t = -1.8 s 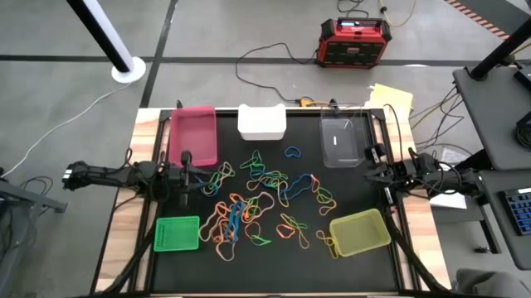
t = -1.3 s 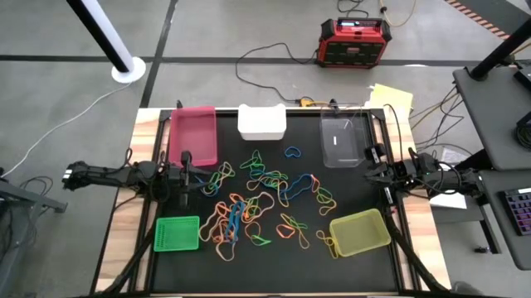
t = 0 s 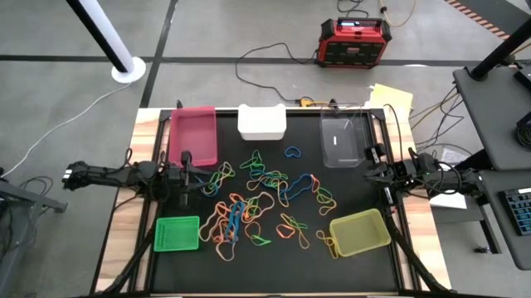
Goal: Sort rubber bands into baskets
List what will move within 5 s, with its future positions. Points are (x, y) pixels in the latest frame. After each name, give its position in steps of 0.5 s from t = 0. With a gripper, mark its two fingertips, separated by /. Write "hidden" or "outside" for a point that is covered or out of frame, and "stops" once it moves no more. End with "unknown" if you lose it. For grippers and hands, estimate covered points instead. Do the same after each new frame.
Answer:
left gripper: (212, 172)/(210, 184) (212, 172)/(210, 184) (212, 172)/(210, 184) (212, 172)/(210, 184) (210, 168)/(208, 176) (207, 161)/(205, 169) (214, 157)/(212, 166) (226, 160)/(224, 170) (231, 162)/(229, 174) (231, 167)/(229, 173) (231, 169)/(230, 172)
right gripper: (364, 175)/(365, 178) (364, 175)/(365, 178) (364, 175)/(365, 178) (364, 175)/(365, 178) (352, 165)/(353, 169) (334, 164)/(334, 167) (323, 163)/(324, 168) (306, 166)/(309, 174) (285, 165)/(290, 175) (268, 165)/(274, 176) (267, 168)/(273, 177)

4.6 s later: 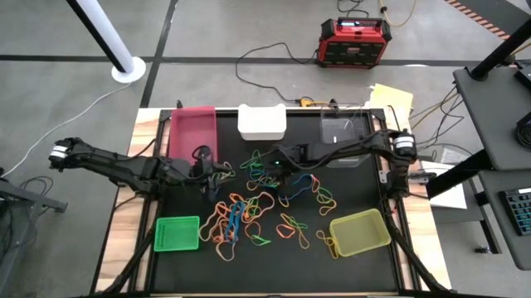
yellow rubber band: (264, 180) (264, 180) (264, 180) (264, 180) (280, 166) (296, 152) (317, 139) (336, 130) stops
left gripper: (231, 168)/(229, 173) (231, 169)/(230, 172) (231, 168)/(229, 171) (231, 168)/(229, 171) (231, 168)/(229, 171) (231, 167)/(229, 171) (231, 166)/(229, 169) (231, 165)/(230, 168) (233, 165)/(233, 170) (244, 169)/(245, 179) (254, 171)/(253, 180)
right gripper: (265, 166)/(270, 176) (268, 168)/(274, 177) (272, 171)/(275, 174) (273, 171)/(275, 174) (285, 156)/(287, 159) (297, 141)/(299, 144) (313, 131)/(315, 134) (328, 127)/(332, 130) (322, 138)/(330, 143) (309, 176)/(314, 184) (308, 177)/(314, 187)

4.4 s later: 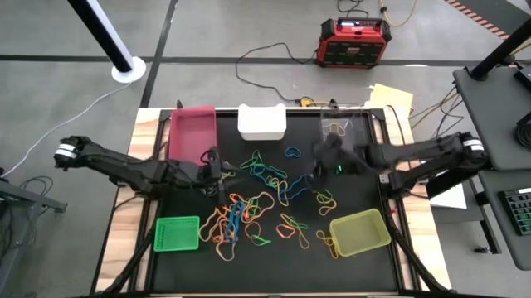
blue rubber band: (265, 175) (265, 175) (265, 175) (265, 175) (265, 175) (251, 167) (226, 153) (208, 138) hidden hidden hidden
green rubber band: (273, 181) (273, 181) (273, 181) (273, 181) (273, 181) (268, 178) (261, 171) stops
yellow rubber band: (283, 194) (283, 194) (283, 194) (283, 194) (283, 194) (280, 188) (276, 179) stops
left gripper: (241, 168)/(244, 179) (252, 171)/(251, 180) (262, 173)/(259, 181) (268, 175)/(263, 182) (266, 177)/(264, 180) (250, 167)/(249, 170) (225, 151)/(223, 154) (210, 140)/(208, 142) (203, 133)/(201, 136) (202, 131)/(198, 135) (207, 131)/(198, 139)

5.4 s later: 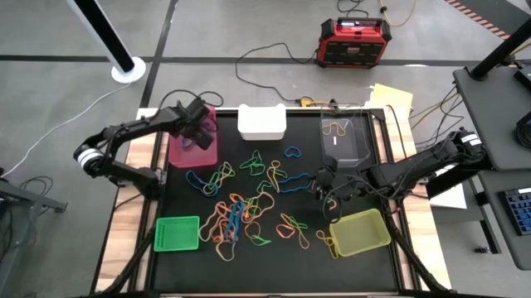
green rubber band: (258, 169) (258, 169) (258, 169) (258, 169) (258, 169) (258, 169) (258, 169) (259, 169) (261, 171) (264, 173) (267, 178)
left gripper: (211, 132)/(199, 143) (227, 149)/(222, 162) (228, 163)/(222, 175) (233, 165)/(228, 176) (239, 166)/(234, 177) (248, 168)/(243, 178) (257, 170)/(252, 178) (261, 171)/(258, 175) (262, 171)/(260, 174) (263, 174)/(261, 176) (265, 175)/(263, 178)
right gripper: (308, 178)/(313, 190) (306, 166)/(309, 180) (297, 170)/(301, 183) (284, 171)/(289, 184) (271, 173)/(276, 184) (282, 171)/(286, 183) (295, 170)/(299, 181) (294, 170)/(297, 182) (289, 173)/(292, 184) (283, 176)/(286, 188) (278, 180)/(280, 188)

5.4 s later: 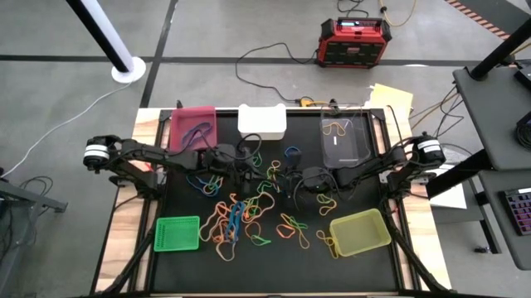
green rubber band: (269, 183) (284, 194) (297, 202) hidden hidden (350, 244) stops
green rubber band: (251, 163) (251, 163) (251, 163) (251, 163) (251, 163) (251, 163) (251, 163) (251, 163) (251, 160) (255, 150) hidden
left gripper: (267, 175)/(265, 179) (267, 173)/(265, 180) (266, 172)/(265, 182) (261, 172)/(259, 182) (257, 166)/(254, 178) (254, 168)/(251, 179) (253, 164)/(248, 174) (252, 163)/(248, 170) (251, 161)/(248, 164) (253, 144)/(250, 147) (258, 125)/(255, 128)
right gripper: (275, 182)/(277, 185) (288, 188)/(290, 191) (308, 197)/(309, 200) (345, 220)/(347, 223) (350, 228)/(354, 233) (339, 216)/(346, 225) (330, 206)/(338, 217) (327, 204)/(336, 215) (325, 203)/(333, 214) (319, 194)/(326, 205) (307, 171)/(312, 182)

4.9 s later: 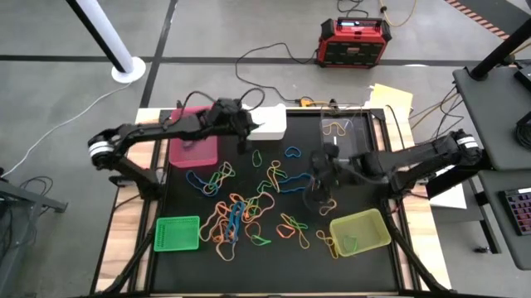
yellow rubber band: (274, 175) (274, 175) (274, 175) (274, 175) (274, 175) (274, 175) (274, 175) (274, 175) (280, 176) (288, 177) (287, 177)
left gripper: (258, 125)/(256, 127) (259, 123)/(253, 128) (261, 121)/(251, 128) (257, 142)/(248, 149) (248, 171)/(239, 179) (244, 185)/(235, 192) (242, 194)/(233, 201) (241, 198)/(231, 204) (239, 199)/(232, 204) stops
right gripper: (308, 173)/(313, 185) (306, 161)/(310, 173) (304, 149)/(308, 161) (301, 163)/(305, 175) (302, 175)/(306, 187) (291, 180)/(297, 191) (278, 183)/(284, 192) (275, 187)/(278, 191) (283, 185)/(286, 189) (292, 182)/(295, 186) (289, 180)/(291, 183)

